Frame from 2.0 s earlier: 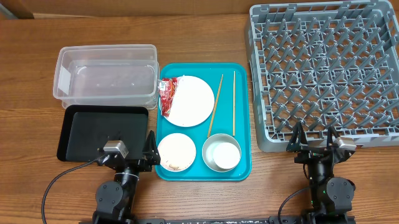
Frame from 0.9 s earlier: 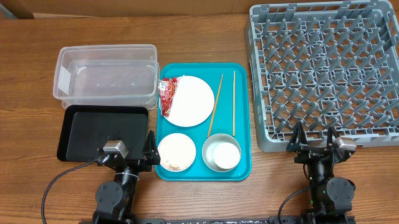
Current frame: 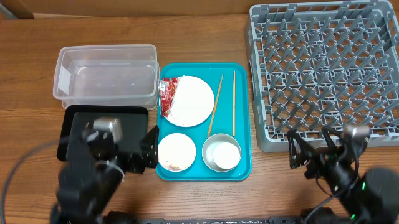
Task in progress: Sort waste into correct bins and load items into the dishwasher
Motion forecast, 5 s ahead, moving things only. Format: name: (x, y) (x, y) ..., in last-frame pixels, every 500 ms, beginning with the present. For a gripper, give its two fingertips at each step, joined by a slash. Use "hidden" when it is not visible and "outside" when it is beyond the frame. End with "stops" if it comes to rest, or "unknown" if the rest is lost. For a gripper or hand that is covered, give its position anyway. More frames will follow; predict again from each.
white cup: (226, 156) (226, 156) (226, 156) (224, 136) (221, 117) (227, 109) (256, 107) (282, 113) (285, 119) (284, 122) (282, 125)
light grey bowl: (221, 152) (221, 152) (221, 152) (224, 155) (227, 157) stops
robot's left gripper: (121, 123)/(156, 128) (171, 120)/(196, 125) (211, 146)/(225, 152) (206, 135)/(206, 135) (201, 105)/(201, 105) (211, 111)/(211, 111) (202, 116)/(210, 114) (188, 117)/(200, 115) (176, 125)/(193, 124) (185, 144)/(200, 146) (186, 153)/(197, 153)
robot's right gripper: (289, 132)/(322, 126) (279, 110)/(309, 110) (277, 113)/(306, 114) (276, 114)/(306, 115) (241, 123)/(257, 108) (217, 127)/(226, 107) (233, 119)/(242, 105) (282, 122)/(301, 129) (275, 117)/(305, 130) (277, 96)/(307, 108) (276, 97)/(306, 108)

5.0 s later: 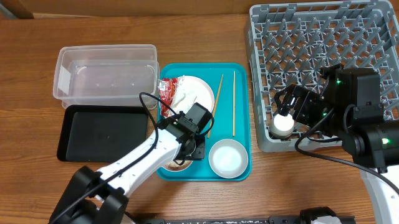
pale pink bowl: (176, 152) (169, 152) (135, 129) (130, 127) (122, 120) (124, 117) (148, 115) (171, 139) (174, 143) (176, 147) (177, 149)
white rice: (177, 156) (169, 156) (130, 136) (120, 148) (122, 143) stops
robot's left gripper: (186, 153)/(197, 153) (187, 154)/(187, 154) (143, 120)/(143, 120) (123, 115)/(123, 115) (117, 112)/(117, 112) (121, 110)/(121, 110) (148, 111)/(148, 111) (185, 139)/(185, 139) (178, 140)/(198, 142) (173, 109)/(194, 112) (179, 106)/(179, 106)

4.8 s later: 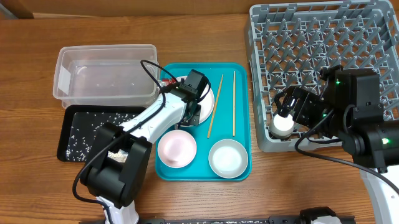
crumpled white napkin: (183, 98) hidden (112, 83) (112, 83) (112, 83) (112, 83) hidden hidden hidden (112, 83) (112, 83)
red wrapper: (167, 95) (170, 95) (173, 95) (173, 98) hidden (138, 77) stops
robot's left gripper: (182, 118)/(183, 118) (145, 78)/(145, 78) (151, 85)/(167, 85) (165, 111)/(173, 112) (162, 81)/(162, 81) (115, 92)/(135, 88) (130, 86)/(170, 92) (124, 99)/(166, 108) (129, 68)/(171, 86) (130, 111)/(166, 128) (131, 127)/(164, 137)

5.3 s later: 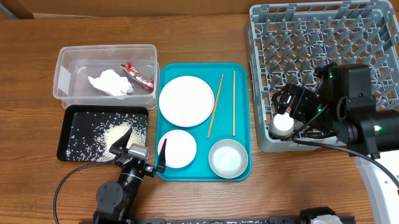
light grey bowl: (228, 159) (228, 159) (228, 159) (229, 159) (248, 123) (292, 79) (325, 70) (316, 73) (310, 71) (310, 69) (313, 72)
robot's right gripper: (274, 98)/(304, 110) (273, 94)/(302, 105) (235, 141)/(259, 143) (240, 159)/(250, 159) (255, 135)/(255, 135) (323, 85)/(324, 85) (337, 86)/(337, 86) (326, 85)/(326, 85) (329, 75)/(329, 76) (326, 75)/(326, 75) (327, 80)/(327, 80)

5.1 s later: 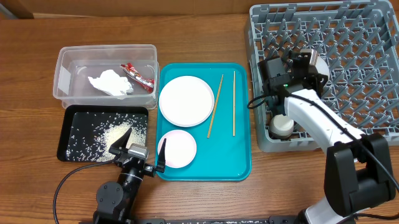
pale pink bowl: (177, 149) (177, 149) (177, 149) (177, 149) (177, 149) (177, 149) (177, 149) (260, 92) (332, 50) (360, 67) (350, 72)
light grey bowl: (314, 72) (308, 75) (310, 73) (313, 72) (293, 78) (287, 80) stops
robot's right gripper: (326, 81)/(326, 81) (309, 80)/(309, 80) (331, 72)/(331, 72) (324, 84)/(325, 84) (292, 90)/(303, 90) (210, 106)/(228, 103) (193, 154)/(199, 153) (239, 117)/(239, 117) (363, 71)/(363, 71) (368, 81)/(368, 81) (357, 81)/(357, 81)

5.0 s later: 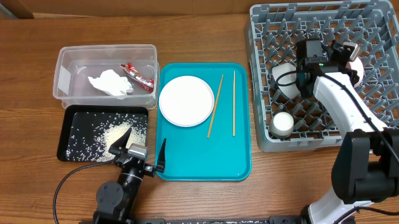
pale pink bowl: (350, 72) (340, 76) (329, 80) (321, 83) stops
wooden chopstick: (234, 103) (234, 103) (234, 103) (234, 104) (239, 95) (256, 57) (268, 78) (269, 83) stops
wooden chopstick: (215, 106) (215, 106) (215, 106) (215, 106) (215, 106) (215, 106) (215, 106) (215, 106) (215, 106) (216, 106) (223, 110)
robot's right gripper: (357, 81)/(357, 81) (319, 88)/(332, 88) (225, 92)/(240, 92) (231, 106)/(238, 107) (239, 116)/(239, 116) (264, 65)/(265, 65) (249, 87)/(263, 85) (208, 118)/(219, 121) (212, 129)/(222, 132) (212, 127)/(220, 129) (234, 128)/(235, 128)

